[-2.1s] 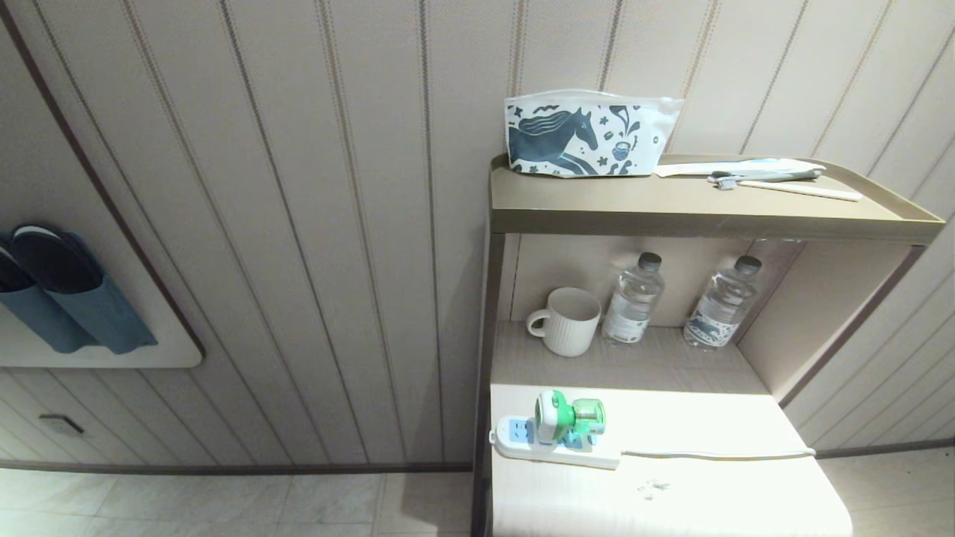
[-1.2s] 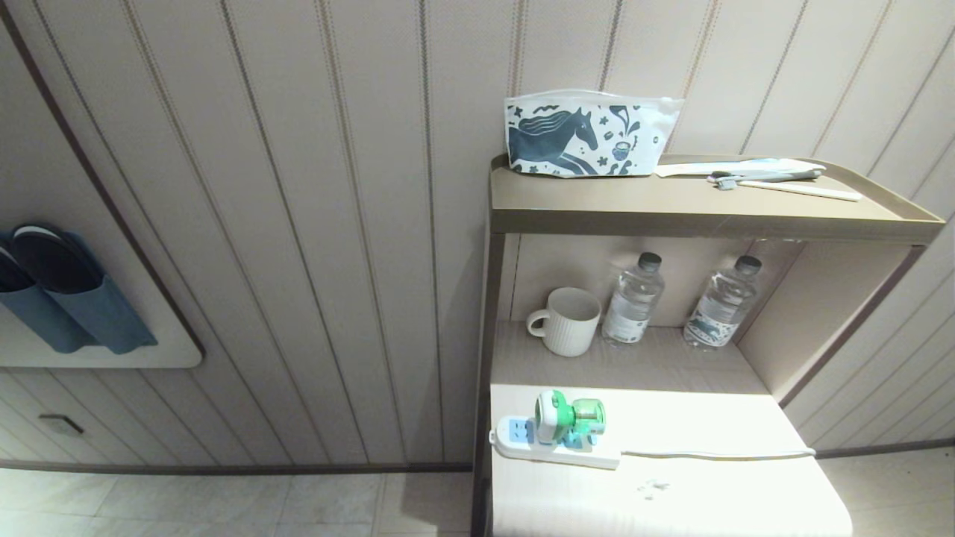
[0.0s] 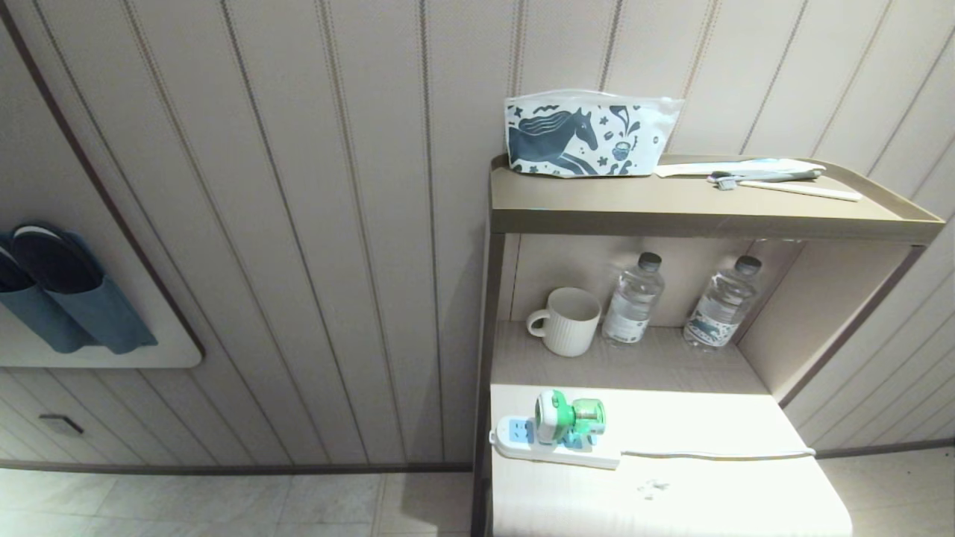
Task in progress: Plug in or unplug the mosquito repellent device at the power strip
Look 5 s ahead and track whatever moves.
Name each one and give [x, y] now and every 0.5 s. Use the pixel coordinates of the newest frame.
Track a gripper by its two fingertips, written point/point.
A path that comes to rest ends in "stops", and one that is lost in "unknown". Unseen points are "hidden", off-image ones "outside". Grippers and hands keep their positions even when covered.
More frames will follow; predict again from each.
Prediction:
robot's right gripper: outside outside [845, 286]/[846, 284] [696, 330]/[698, 327] [617, 363]/[618, 360] [621, 392]/[621, 389] [617, 439]/[625, 390] [596, 450]/[595, 379] [580, 452]/[573, 377] [564, 455]/[558, 381] [549, 452]/[545, 382]

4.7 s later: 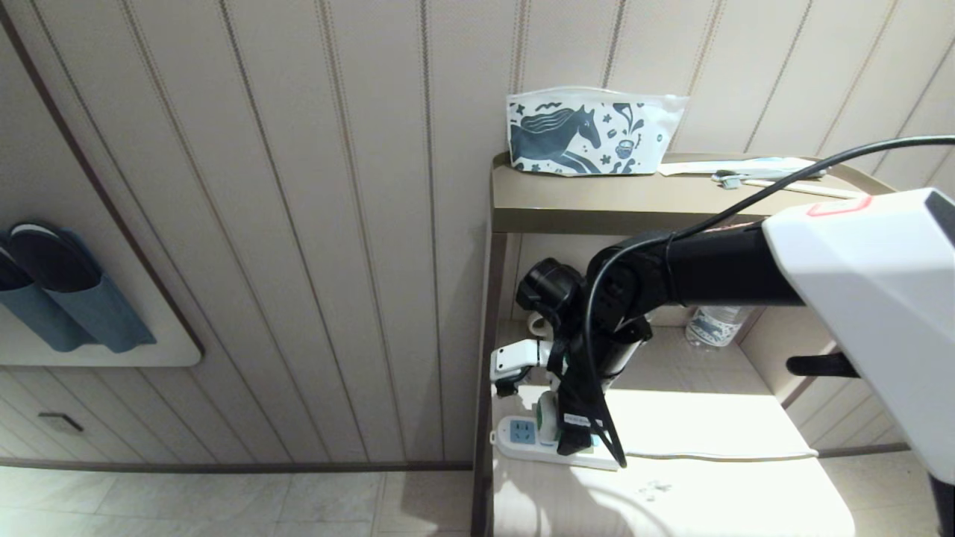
robot's left gripper: outside outside outside outside outside outside [98, 434]/[100, 434] [365, 421]/[366, 421] [488, 454]/[490, 455] [506, 430]/[507, 431] [525, 446]/[527, 447]
robot's right gripper: [560, 455]/[555, 382] [546, 452]/[542, 382] [542, 434]/[541, 396] [546, 439]/[544, 401] [545, 440]/[543, 400] [543, 442]/[541, 401] [542, 437]/[540, 396] [536, 432]/[536, 391] [536, 433]/[536, 393] stops

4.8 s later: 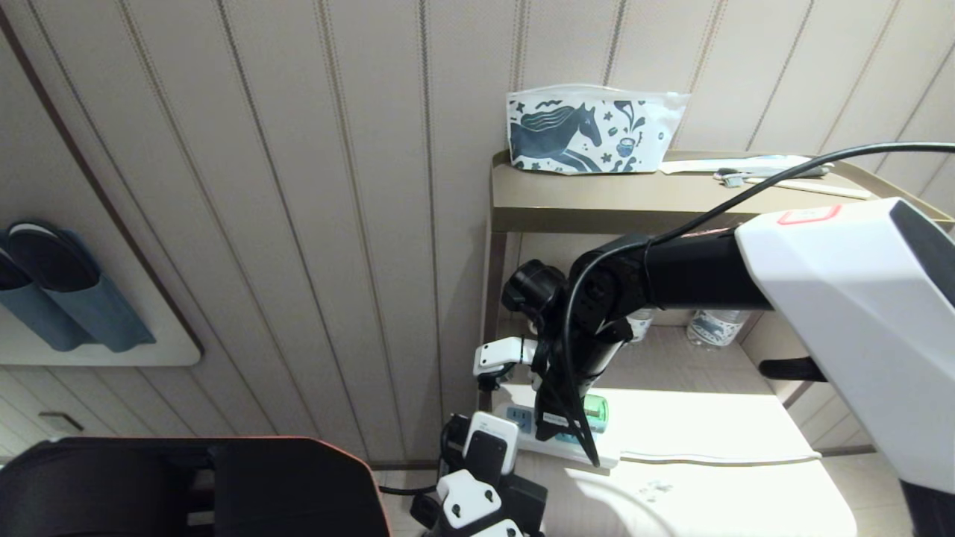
white power strip with blue sockets: [555, 436] [557, 438] [559, 441] [562, 444] [568, 451] [570, 452] [568, 453] [564, 452] [557, 447] stops
robot's left gripper: [513, 437]/[515, 438] [538, 462]/[539, 463] [529, 449]/[531, 450] [515, 432]/[516, 432] [517, 439]/[518, 439] [520, 446]/[522, 447] [521, 445]/[523, 446] [538, 444]/[540, 444] [557, 479]/[559, 480] [556, 496]/[558, 497] [575, 500]/[576, 501]
robot's right gripper: [538, 439]/[538, 399] [537, 438]/[538, 399] [539, 440]/[539, 401] [542, 449]/[542, 409] [544, 456]/[543, 414] [543, 449]/[543, 407] [540, 459]/[540, 418] [535, 454]/[535, 414] [526, 446]/[528, 407] stops

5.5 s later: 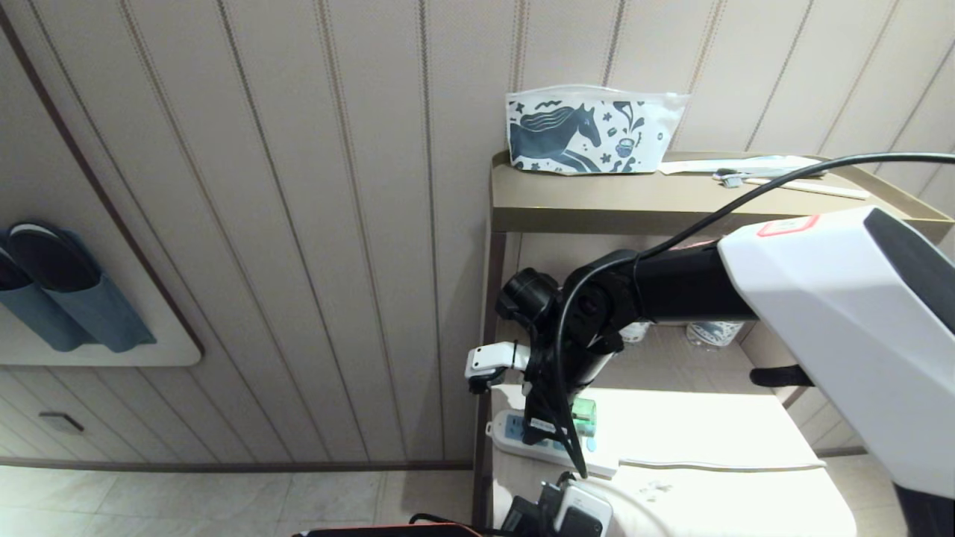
green and white mosquito repellent device: [560, 415] [557, 425] [557, 429] [561, 431] [564, 434] [565, 438] [561, 437] [560, 432] [565, 430] [570, 428] [574, 426]
white power strip with blue sockets: [554, 443] [552, 452] [551, 456] [553, 456] [555, 459] [556, 464] [553, 462] [551, 458] [549, 452] stops
robot's right gripper: [524, 443]/[526, 404] [522, 454]/[524, 414] [520, 462]/[522, 420] [523, 465]/[524, 422] [526, 468]/[527, 424] [528, 470]/[529, 426] [521, 468]/[523, 424] [520, 463]/[522, 420] [522, 457]/[524, 413] [528, 454]/[530, 410] [532, 455]/[534, 411]

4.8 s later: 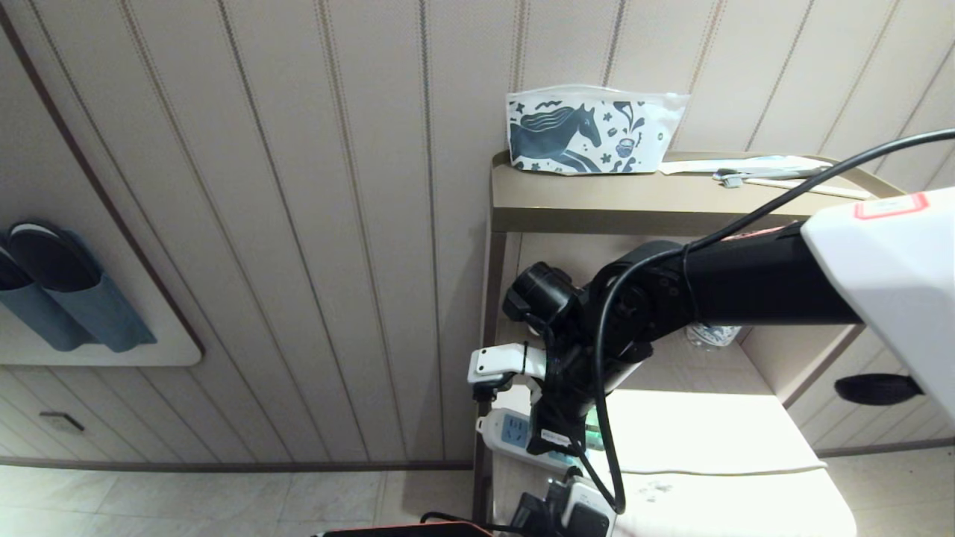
green and white mosquito repellent device: [573, 427] [575, 426] [579, 422] [585, 420] [592, 427] [597, 434] [600, 439] [601, 431] [626, 427] [668, 433] [732, 456]
white power strip with blue sockets: [548, 449] [550, 448] [555, 445] [564, 443] [570, 447] [576, 457] stops
robot's left gripper: [583, 497]/[585, 498] [580, 501]/[582, 502] [579, 500]/[580, 501] [575, 491]/[576, 492] [550, 461]/[552, 462] [537, 446]/[538, 447] [535, 443]/[537, 444] [539, 446]/[540, 447] [499, 414]/[501, 414] [381, 392]/[382, 392] [249, 381]/[250, 381]
robot's right gripper: [531, 455]/[532, 411] [534, 454]/[535, 409] [535, 448]/[537, 405] [545, 444]/[548, 403] [550, 450]/[552, 408] [557, 460]/[558, 418] [561, 465]/[562, 422] [559, 456]/[561, 414] [575, 452]/[577, 408] [611, 459]/[611, 411] [690, 490]/[686, 432]

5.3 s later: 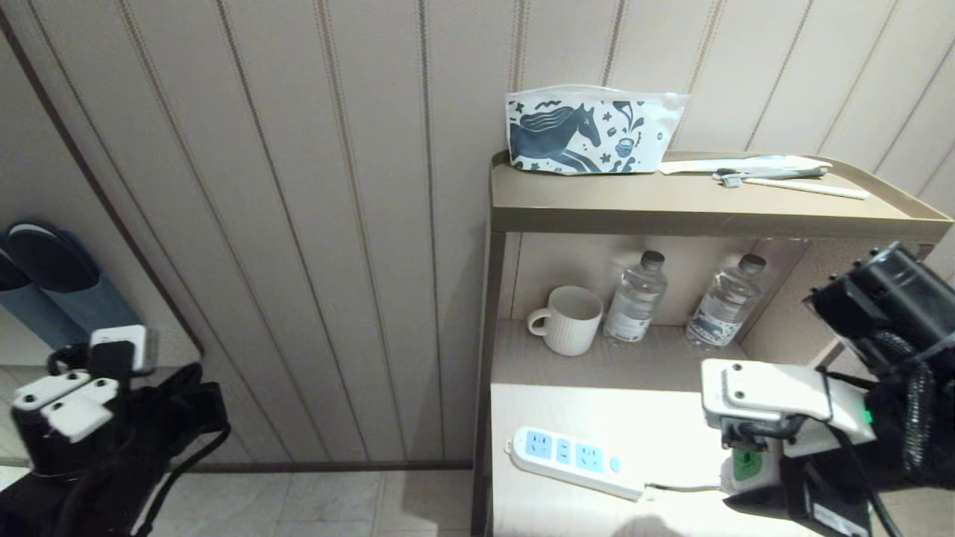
green and white mosquito repellent device: [770, 471] [833, 480] [871, 449] [893, 453] [900, 471] [909, 472] [908, 452] [922, 412] [913, 412] stops
white power strip with blue sockets: [576, 461] [576, 461] [576, 461] [576, 461] [576, 461] [576, 461] [576, 461] [576, 460] [579, 453] [504, 433] [429, 412]
robot's left gripper: [195, 371]/[197, 371] [53, 326]/[56, 326] outside outside outside outside stops
robot's right gripper: [729, 507]/[725, 444] [788, 513]/[791, 449] [796, 450]/[816, 406] [800, 408]/[834, 389] [826, 441]/[862, 420] [840, 423]/[888, 407] [839, 402]/[890, 395] [862, 365]/[917, 363] [856, 368]/[911, 366] [865, 357]/[920, 354] [856, 365]/[908, 359]

